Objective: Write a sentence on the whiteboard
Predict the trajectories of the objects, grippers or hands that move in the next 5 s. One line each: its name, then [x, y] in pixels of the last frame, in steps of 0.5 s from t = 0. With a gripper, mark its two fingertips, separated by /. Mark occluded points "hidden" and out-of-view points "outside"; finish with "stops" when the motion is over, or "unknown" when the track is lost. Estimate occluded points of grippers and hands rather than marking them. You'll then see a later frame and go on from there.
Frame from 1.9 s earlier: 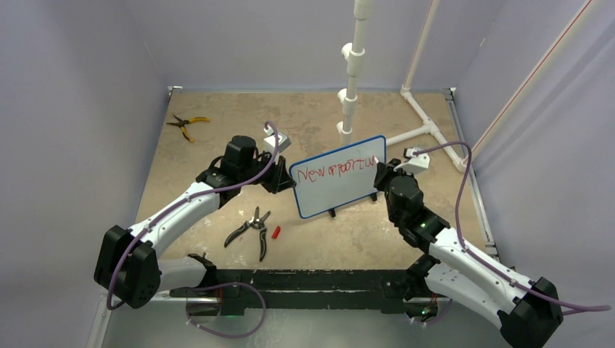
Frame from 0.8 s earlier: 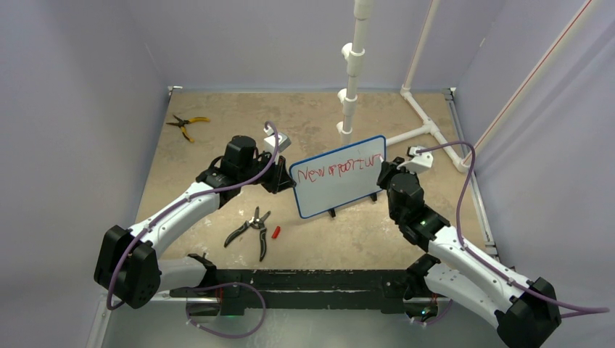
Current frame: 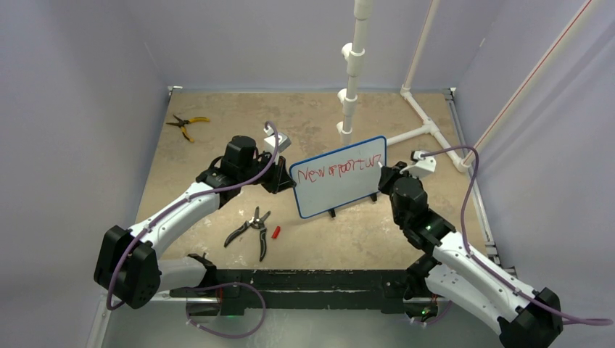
white marker with red tip: [383, 169] [387, 169] [390, 161] [388, 160] [387, 162] [387, 165] [387, 162] [387, 157] [389, 157] [385, 164] [355, 187]
robot's right gripper: [385, 166]/[386, 167] [389, 167]/[391, 168] [391, 159]/[393, 159] [390, 157]/[391, 158] [389, 160]/[390, 160] [388, 165]/[390, 165] [389, 158]/[391, 159] [388, 155]/[390, 155] [391, 154]/[393, 155] [386, 163]/[388, 163] [355, 183]/[356, 182]

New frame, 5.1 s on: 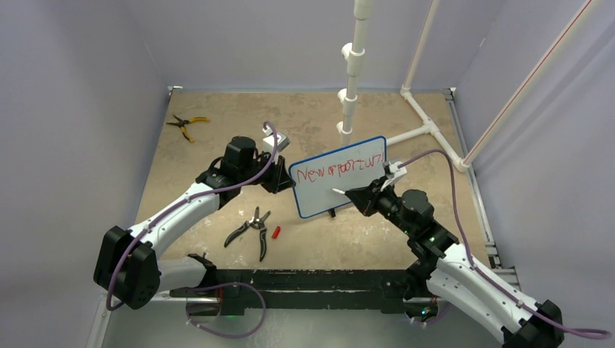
white marker with red tip: [347, 193] [318, 208] [316, 207] [314, 205] [314, 202] [313, 200] [314, 204] [318, 205] stops
robot's right gripper: [347, 191]/[348, 190] [318, 206]/[319, 205] [313, 202]/[315, 201] [311, 202]/[312, 201] [316, 197]/[318, 196] [312, 196]/[314, 195] [314, 199]/[315, 199] [316, 205]/[317, 204] [319, 198]/[320, 198] [319, 201]/[321, 200] [321, 205]/[323, 204]

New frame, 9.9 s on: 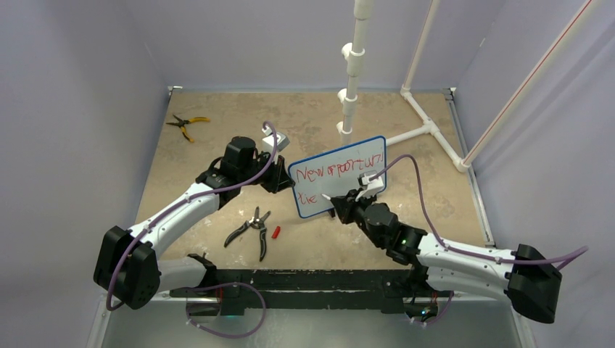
white marker with red tip: [332, 200] [332, 198] [332, 200] [335, 200] [334, 198] [346, 198] [346, 195] [346, 197] stops
robot's right gripper: [333, 197]/[334, 197] [331, 195]/[332, 194] [332, 197]/[333, 197] [335, 198]/[336, 198] [333, 196]/[335, 195] [345, 195]/[347, 195] [347, 192]/[348, 192] [345, 195]/[347, 195] [345, 196]/[347, 196] stops

